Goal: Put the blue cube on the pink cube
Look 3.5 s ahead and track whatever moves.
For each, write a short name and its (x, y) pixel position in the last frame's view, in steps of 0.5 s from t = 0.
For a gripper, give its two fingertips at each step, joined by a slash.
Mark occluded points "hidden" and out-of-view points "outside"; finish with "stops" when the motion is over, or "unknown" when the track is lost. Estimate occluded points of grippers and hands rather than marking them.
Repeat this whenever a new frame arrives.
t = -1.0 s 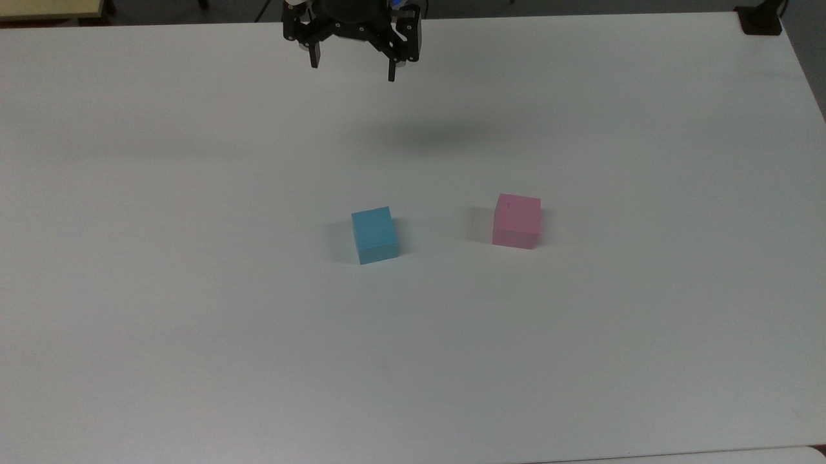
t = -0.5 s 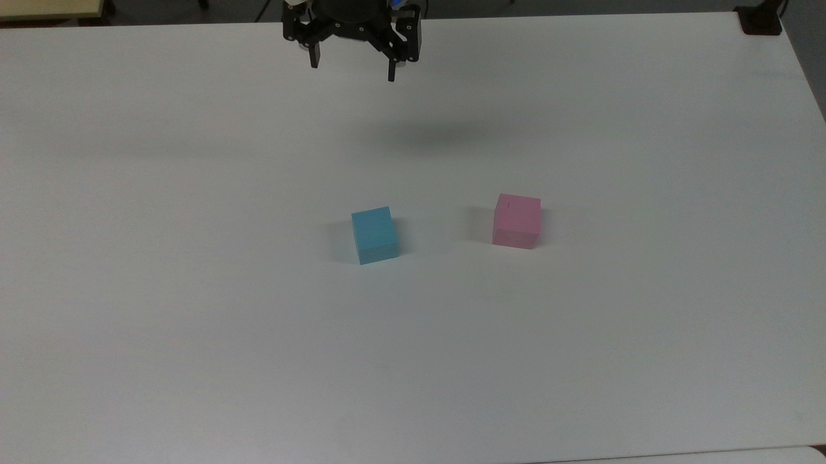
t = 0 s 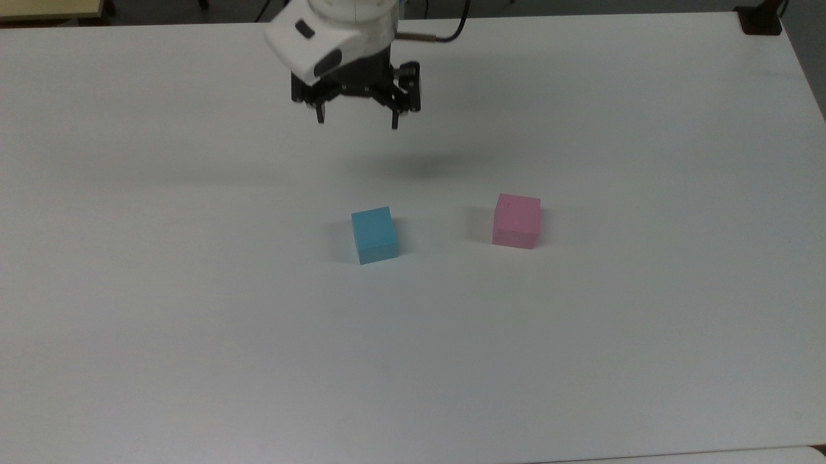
blue cube: (374, 235) (374, 235) (376, 235) (386, 231) (474, 204) (520, 200) (530, 205) (530, 205)
gripper: (326, 117)/(392, 123) (340, 209)/(396, 210) (355, 218)/(409, 216) (367, 220)/(401, 219) (459, 191)/(493, 190) (508, 190)/(541, 189) (505, 190)/(562, 189) (409, 127)/(475, 135)

